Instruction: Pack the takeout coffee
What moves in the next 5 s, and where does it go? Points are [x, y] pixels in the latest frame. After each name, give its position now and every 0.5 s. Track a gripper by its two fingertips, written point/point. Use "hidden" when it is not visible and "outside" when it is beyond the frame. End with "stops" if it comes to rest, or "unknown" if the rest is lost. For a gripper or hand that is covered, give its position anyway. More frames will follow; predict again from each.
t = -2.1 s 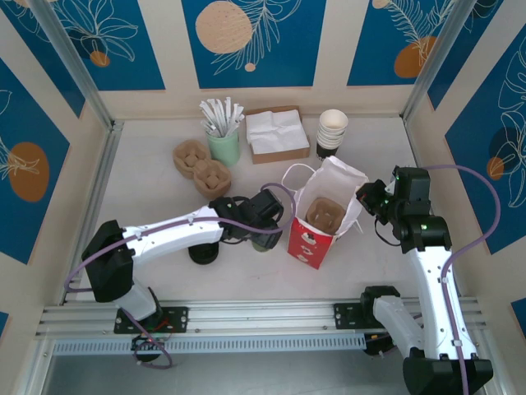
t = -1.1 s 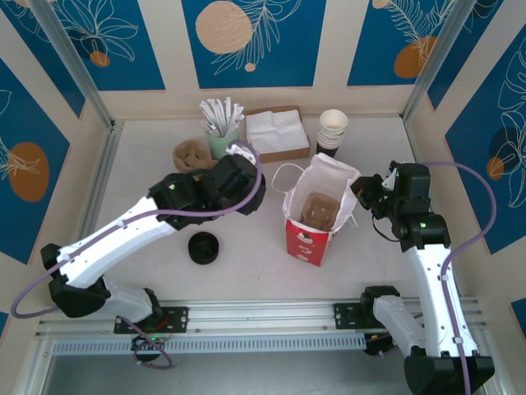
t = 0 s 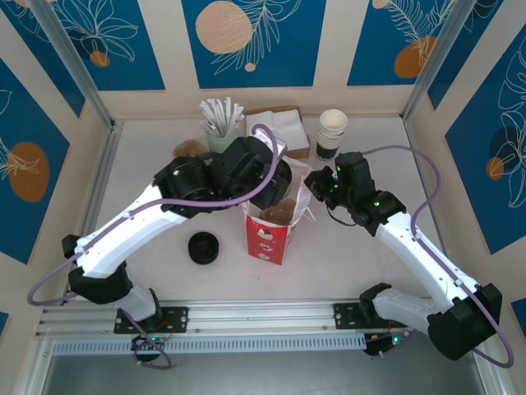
green coffee cup with black lid: [276, 179] [280, 187] [287, 187] [288, 187] [284, 191] [281, 195] stops
robot's left gripper: [259, 170]/[279, 182] [266, 178]/[284, 189] [281, 175]/[298, 186] [282, 175]/[299, 185] [274, 180]/[291, 190] [272, 180]/[289, 189] [269, 182]/[287, 191] [269, 187]/[286, 195] [269, 186]/[286, 195] [274, 184]/[290, 193] [271, 183]/[288, 192]
robot's right gripper: [307, 180]/[307, 180] [315, 177]/[322, 187] [318, 171]/[327, 182] [315, 178]/[320, 182] [311, 173]/[311, 173] [308, 174]/[309, 174] [311, 176]/[311, 176] [312, 180]/[313, 180] [317, 159]/[326, 161] [306, 151]/[316, 149] [296, 157]/[306, 152]

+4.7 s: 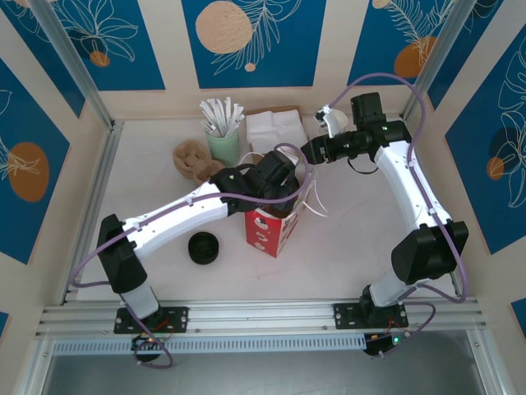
red paper bag: [279, 204] [279, 204] [279, 204] [279, 204] [275, 204] [272, 207] [274, 206] [273, 205] [272, 204] [268, 201] [265, 199]
green coffee cup with black lid: [283, 198] [283, 198] [281, 194] [279, 190] [279, 188] [276, 194] [273, 197] [270, 197] [270, 196] [269, 195] hidden
brown pulp cup carrier: [279, 212] [279, 212] [279, 212] [278, 211] [276, 211] [272, 212] [272, 213] [270, 212] [270, 212] [265, 209] [263, 207]
robot's left gripper: [273, 183]/[289, 191] [271, 183]/[288, 192] [268, 180]/[285, 189] [268, 178]/[285, 186] [267, 177]/[284, 185] [266, 183]/[282, 191] [263, 185]/[280, 192] [259, 183]/[276, 190] stops
robot's right gripper: [299, 155]/[307, 151] [295, 153]/[305, 149] [292, 153]/[301, 149] [293, 152]/[298, 149] [290, 152]/[290, 152] [286, 159]/[286, 159] [285, 163]/[293, 158] [287, 149]/[298, 141] [289, 160]/[304, 151] [288, 156]/[288, 156] [281, 156]/[281, 156]

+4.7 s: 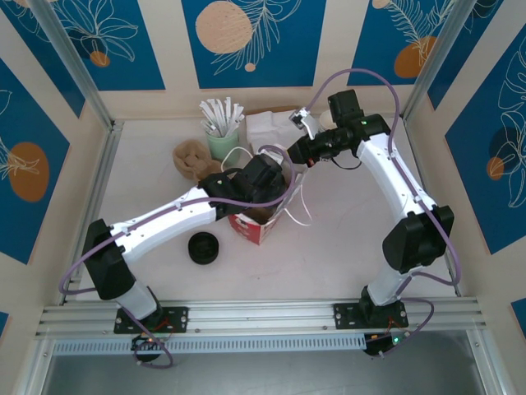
robot's right gripper: [284, 156]/[284, 156] [279, 157]/[280, 157] [281, 159]/[281, 159] [279, 163]/[279, 163] [277, 164]/[278, 164] [277, 163]/[277, 163] [277, 163]/[277, 163] [277, 163]/[277, 163] [276, 164]/[276, 164] [277, 160]/[280, 158] [291, 139]/[297, 137]

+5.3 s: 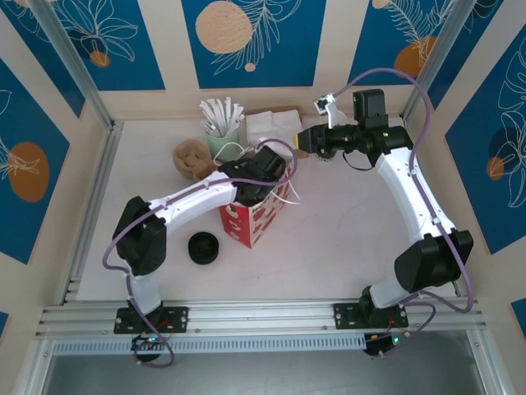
red paper bag: [256, 197] [258, 196] [259, 195] [261, 193] [261, 192] [261, 190] [261, 189] [265, 188] [274, 192] [280, 194] [279, 196]
green coffee cup with black lid: hidden hidden [263, 189] [266, 186] [266, 185] [266, 184] [266, 184] [264, 184] [267, 185] [272, 186] [276, 191]
brown pulp cup carrier: hidden hidden hidden hidden [261, 201] [261, 200] [261, 200] [264, 201] [269, 205] [275, 207] [277, 207]
robot's left gripper: [254, 183]/[271, 187] [255, 181]/[272, 185] [254, 179]/[275, 183] [254, 168]/[281, 173] [254, 164]/[280, 169] [251, 148]/[279, 152] [214, 120]/[246, 120] [201, 115]/[234, 114] [198, 118]/[230, 117] [202, 125]/[233, 123] [195, 127]/[224, 122]
robot's right gripper: [294, 140]/[300, 138] [291, 153]/[298, 151] [292, 152]/[299, 152] [282, 157]/[292, 157] [291, 154]/[298, 154] [299, 144]/[310, 146] [283, 161]/[298, 165] [288, 165]/[291, 166] [296, 167]/[297, 167] [299, 170]/[300, 170] [296, 170]/[300, 171]

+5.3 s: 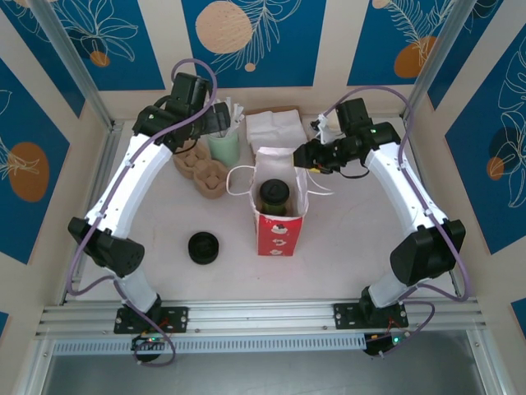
robot's left gripper: [191, 122]/[220, 116] [175, 104]/[202, 96] [183, 108]/[199, 103] [198, 117]/[213, 115] [216, 112]/[228, 112] [226, 117]/[236, 120] [228, 123]/[238, 126] [229, 126]/[235, 128] [226, 124]/[232, 126] [225, 122]/[228, 123] [218, 98]/[221, 99]
robot's right gripper: [293, 164]/[303, 167] [309, 121]/[320, 125] [306, 111]/[316, 117] [299, 125]/[310, 129] [304, 132]/[315, 136] [305, 135]/[316, 139] stops

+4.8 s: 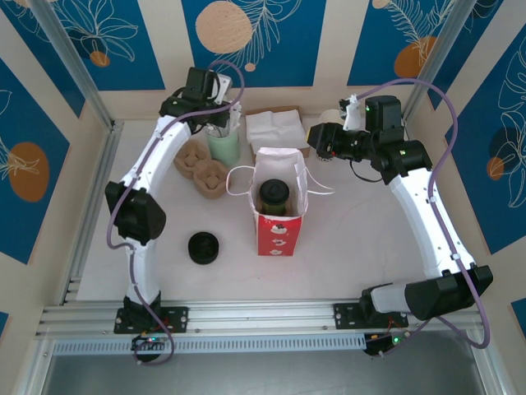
red paper bag: [279, 201] [279, 201] [279, 201] [279, 201] [279, 201] [279, 201] [279, 201] [279, 201] [279, 201] [274, 201] [265, 202]
white wrapped straw: [227, 124] [221, 111] [216, 88] [251, 170] [257, 187] [263, 177] [266, 182] [264, 199] [263, 203] [260, 203] [254, 202]
robot's left gripper: [222, 111]/[224, 112] [210, 81]/[213, 82] [203, 75]/[207, 76] [249, 142]/[252, 145] [256, 157]/[257, 158] [252, 128]/[254, 129] [265, 163]/[267, 164] [248, 174]/[262, 181] [243, 177]/[260, 182] [244, 176]/[248, 177] [241, 174]/[242, 174]
robot's right gripper: [308, 136]/[318, 140] [307, 135]/[318, 139] [308, 126]/[318, 130] [310, 114]/[321, 118] [308, 115]/[319, 118] [307, 116]/[318, 119] [305, 116]/[315, 120] [300, 119]/[311, 122] [294, 121]/[305, 124] [290, 122]/[301, 125] [283, 122]/[294, 126]

